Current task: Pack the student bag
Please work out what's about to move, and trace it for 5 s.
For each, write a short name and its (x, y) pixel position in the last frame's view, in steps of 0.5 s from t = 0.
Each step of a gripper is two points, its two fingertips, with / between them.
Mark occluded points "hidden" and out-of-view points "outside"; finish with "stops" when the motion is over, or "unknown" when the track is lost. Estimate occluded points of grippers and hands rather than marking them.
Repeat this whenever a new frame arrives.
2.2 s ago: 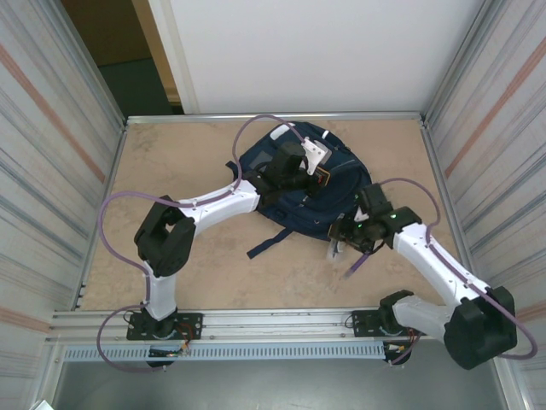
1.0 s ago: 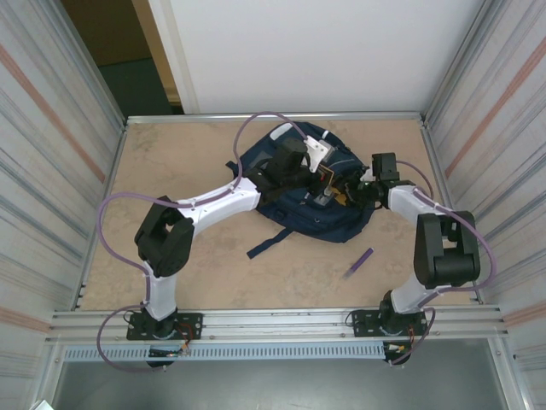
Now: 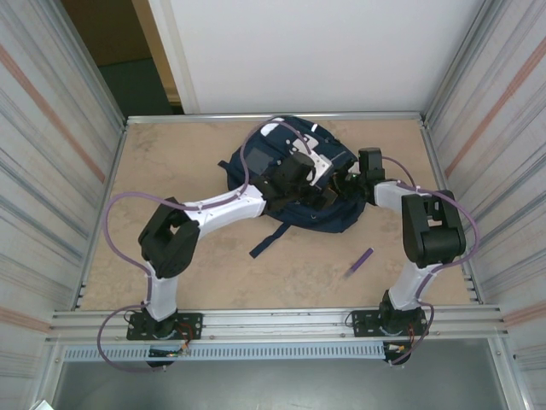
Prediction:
purple highlighter pen: (358, 263) (358, 263) (358, 263) (363, 266) (350, 207) (335, 183) hidden hidden hidden hidden hidden
robot's left gripper: (309, 172)/(332, 191) (312, 179)/(315, 181) (317, 175)/(319, 177) (318, 173)/(320, 174) (322, 175)/(324, 177) (322, 176)/(324, 177) (316, 180)/(327, 188) (285, 189)/(304, 190) (291, 189)/(301, 186) (294, 188)/(294, 188) (289, 182)/(298, 178)
robot's right gripper: (320, 177)/(322, 180) (343, 185)/(350, 199) (357, 252)/(373, 264) (361, 264)/(365, 267) (360, 192)/(362, 196) (339, 176)/(342, 182) (354, 177)/(363, 189) (342, 200)/(353, 207) (329, 202)/(341, 207) (328, 185)/(332, 188) (326, 191)/(337, 196)

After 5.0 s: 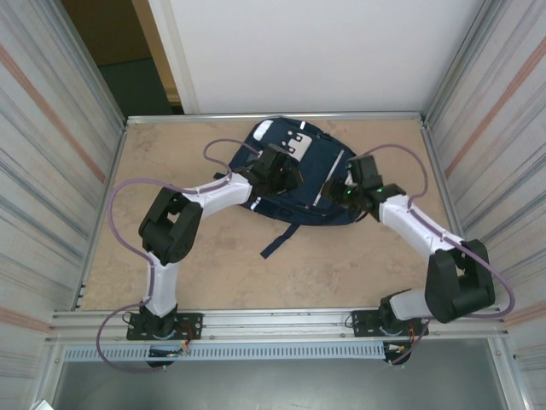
navy blue backpack: (301, 173) (301, 173) (301, 177) (301, 180) (301, 180) (301, 180) (296, 180) (287, 178) (284, 171) stops
robot's left gripper: (289, 182)/(299, 178) (290, 183)/(301, 180) (301, 178)/(301, 178) (301, 185)/(302, 185) (303, 182)/(303, 182) (304, 183)/(304, 182) (300, 178)/(300, 178) (291, 176)/(291, 176) (250, 175)/(265, 170) (276, 203)/(292, 196) (281, 196)/(282, 196)
robot's right gripper: (327, 190)/(338, 195) (317, 206)/(329, 213) (328, 201)/(338, 207) (333, 180)/(344, 187) (324, 211)/(337, 217) (316, 206)/(324, 210) (331, 202)/(331, 202) (330, 206)/(330, 206) (308, 223)/(308, 223) (305, 224)/(305, 224) (310, 225)/(312, 225)

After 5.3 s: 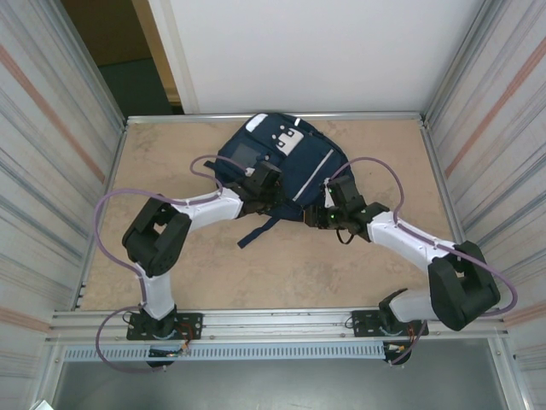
navy blue backpack: (284, 169) (284, 169) (285, 168) (286, 168) (287, 168) (284, 169) (276, 169) (276, 170) (276, 170) (271, 173) (259, 179)
robot's left gripper: (281, 196)/(281, 196) (279, 186)/(289, 181) (274, 192)/(286, 186) (282, 185)/(282, 185) (285, 183)/(286, 183) (275, 180)/(276, 180) (240, 170)/(251, 164) (264, 201)/(280, 192) (269, 195)/(270, 195) (267, 193)/(268, 193) (226, 192)/(231, 188)
robot's right gripper: (308, 216)/(318, 216) (306, 206)/(315, 207) (304, 206)/(315, 208) (298, 206)/(311, 208) (303, 203)/(310, 205) (306, 202)/(306, 202) (294, 205)/(294, 205) (290, 211)/(290, 211) (282, 218)/(292, 216) (290, 215)/(291, 215) (302, 207)/(303, 207)

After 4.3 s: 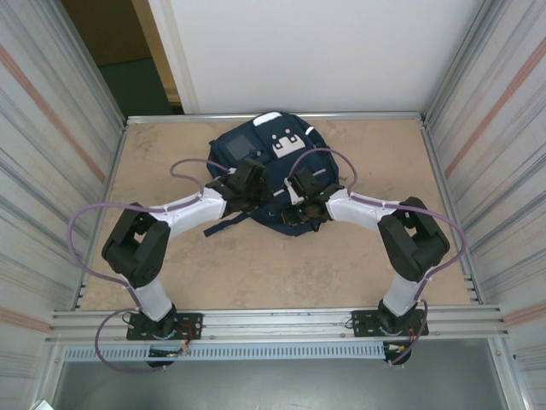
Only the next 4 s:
navy blue backpack: (276, 171) (264, 177) (258, 183) (255, 190) (260, 187) stops
robot's left gripper: (269, 194)/(270, 194) (247, 191)/(247, 191) (219, 204)/(236, 191) (234, 217)/(247, 204) (232, 204)/(233, 204) (224, 204)/(230, 202) (171, 186)/(204, 185) (159, 209)/(188, 212) (168, 192)/(196, 196)
robot's right gripper: (287, 217)/(290, 216) (303, 208)/(304, 207) (285, 217)/(286, 217) (264, 228)/(264, 228) (286, 214)/(287, 213) (317, 198)/(324, 197) (348, 197)/(379, 197) (373, 211)/(403, 217) (369, 193)/(398, 198)

